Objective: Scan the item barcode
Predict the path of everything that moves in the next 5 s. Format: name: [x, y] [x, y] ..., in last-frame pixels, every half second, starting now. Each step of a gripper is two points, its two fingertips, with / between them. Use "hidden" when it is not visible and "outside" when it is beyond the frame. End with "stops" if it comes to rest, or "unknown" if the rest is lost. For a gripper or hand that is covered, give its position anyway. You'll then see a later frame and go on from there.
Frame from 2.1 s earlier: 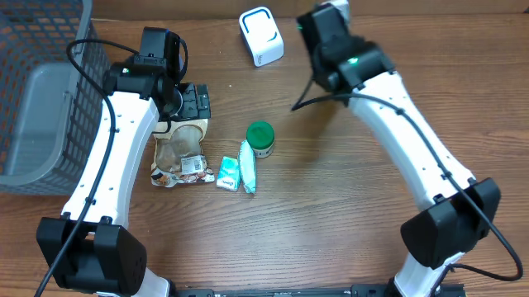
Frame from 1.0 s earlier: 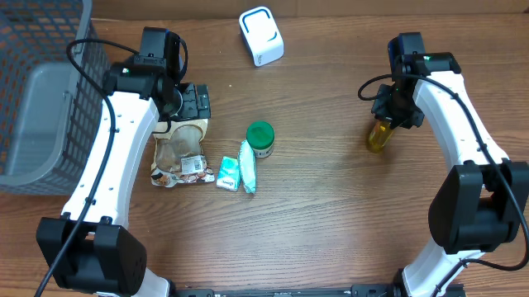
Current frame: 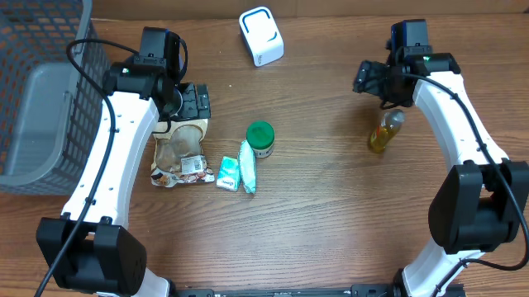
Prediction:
jar with green lid: [260, 139] [260, 139] [260, 139] [269, 142] [290, 144] [300, 144] [300, 145] [301, 146] [301, 148] [303, 150] [305, 154]
long teal packet: [247, 167] [247, 167] [247, 167] [248, 167] [249, 167] [249, 167] [249, 167] [252, 167] [254, 167] [260, 167] [269, 168]
robot's right gripper: [358, 85]/[389, 93] [309, 91]/[337, 96] [253, 116]/[289, 117] [260, 137]/[289, 137] [287, 145]/[316, 148] [286, 156]/[321, 152] [288, 146]/[318, 133] [293, 146]/[316, 138] [280, 147]/[316, 155] [288, 149]/[321, 145] [296, 151]/[321, 154]

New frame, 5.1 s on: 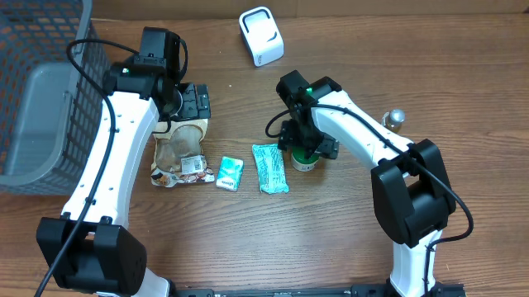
jar with green lid: [305, 154] [305, 154] [307, 155] [310, 158] [313, 160] [318, 154] [322, 146] [317, 149] stops
robot's right gripper: [291, 150]/[325, 155] [291, 150]/[326, 155] [293, 152]/[325, 157] [296, 157]/[322, 161] [301, 167]/[323, 174] [305, 154]/[326, 161] [309, 153]/[332, 159] [295, 152]/[332, 162] [301, 146]/[332, 150] [302, 149]/[333, 152] [304, 151]/[328, 153]

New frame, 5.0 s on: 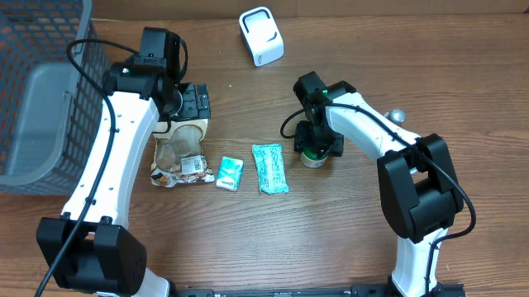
jar with green lid: [314, 152] [315, 153] [312, 165] [298, 181] [293, 182] [290, 178] [288, 146] [285, 96] hidden hidden hidden
robot's right gripper: [304, 151]/[328, 153] [304, 152]/[328, 154] [305, 160]/[328, 163] [283, 183]/[306, 193] [274, 181]/[296, 195] [270, 178]/[292, 192] [278, 146]/[299, 153] [280, 91]/[299, 99] [269, 18]/[292, 20] [259, 10]/[279, 11] outside

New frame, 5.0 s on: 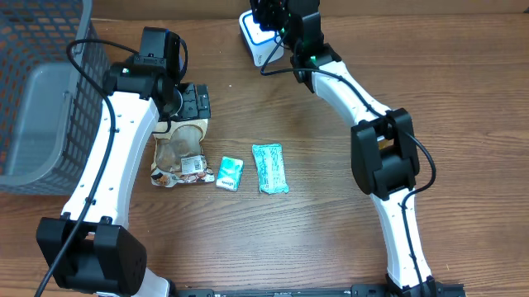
jar with green lid: hidden [267, 12] hidden [332, 123] [334, 129] [334, 133] [334, 132] [339, 133] [344, 134] stops
robot's right gripper: outside [259, 16]/[278, 17] [265, 30]/[285, 30] [316, 103]/[340, 104] [324, 129]/[346, 129] [322, 132]/[354, 133] [311, 99]/[343, 101] [271, 109]/[300, 108] [299, 141]/[319, 141] [311, 137]/[331, 137] [288, 147]/[310, 148]

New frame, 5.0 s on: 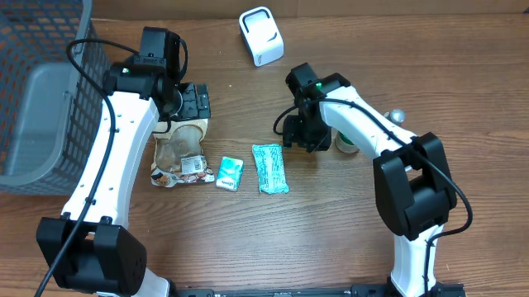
robot's right gripper: [288, 147]/[310, 148] [284, 158]/[301, 160] [276, 163]/[289, 164] [267, 148]/[284, 149] [272, 161]/[275, 161] [274, 169]/[278, 170] [274, 170]/[277, 170] [271, 176]/[271, 176] [266, 181]/[267, 181] [258, 177]/[262, 177] [268, 177]/[268, 177]

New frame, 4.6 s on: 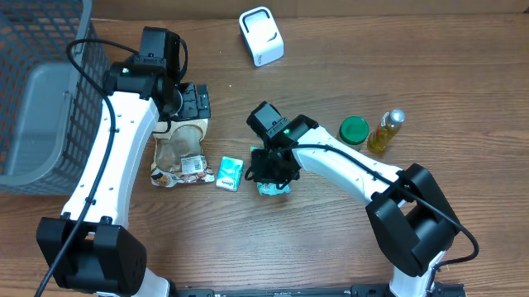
long teal packet: [270, 171] [267, 171] [261, 177] [259, 181] [259, 181] [259, 181] [268, 177] [269, 176] [266, 175] stops
robot's left gripper: [160, 115]/[202, 108] [160, 115]/[202, 108] [160, 115]/[202, 108] [160, 115]/[202, 108] [160, 115]/[202, 108] [160, 115]/[202, 108] [160, 115]/[202, 108] [160, 115]/[202, 108] [186, 107]/[202, 104] [219, 150]/[219, 150] [249, 164]/[249, 164]
robot's right gripper: [264, 179]/[265, 179] [269, 180]/[269, 180] [255, 191]/[255, 191] [254, 170]/[254, 170] [255, 165]/[255, 165] [258, 165]/[258, 165] [275, 160]/[276, 160] [297, 174]/[299, 174] [278, 194]/[282, 195] [265, 190]/[265, 190] [284, 165]/[284, 165]

